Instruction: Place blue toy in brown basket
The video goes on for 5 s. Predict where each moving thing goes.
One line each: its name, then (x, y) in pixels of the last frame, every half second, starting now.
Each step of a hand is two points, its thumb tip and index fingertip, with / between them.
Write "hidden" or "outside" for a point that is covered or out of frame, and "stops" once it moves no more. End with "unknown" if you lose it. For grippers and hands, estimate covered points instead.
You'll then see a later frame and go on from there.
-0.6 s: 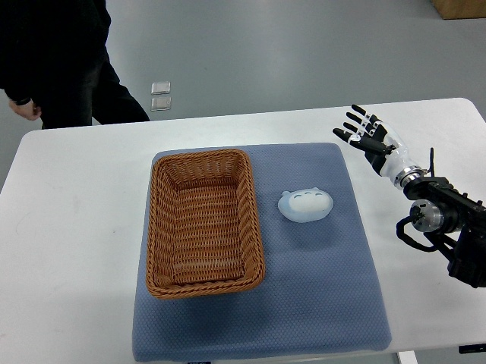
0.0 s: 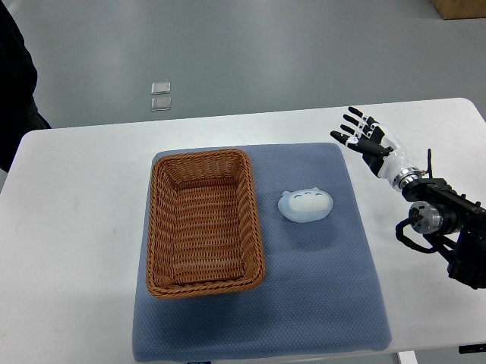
light blue plush toy: (305, 206) (305, 206) (305, 206) (305, 206) (305, 206) (305, 206) (300, 192) (274, 171) (225, 180) (210, 205) (218, 215)
right five-fingered robot hand: (331, 133)/(341, 127) (322, 141)/(332, 131) (314, 149)/(322, 135) (310, 174)/(305, 150) (308, 204)/(286, 168) (308, 222)/(279, 184) (301, 207)/(282, 182) (277, 184)/(258, 160) (234, 194)/(203, 176) (230, 188)/(194, 160) (278, 130)/(279, 111)

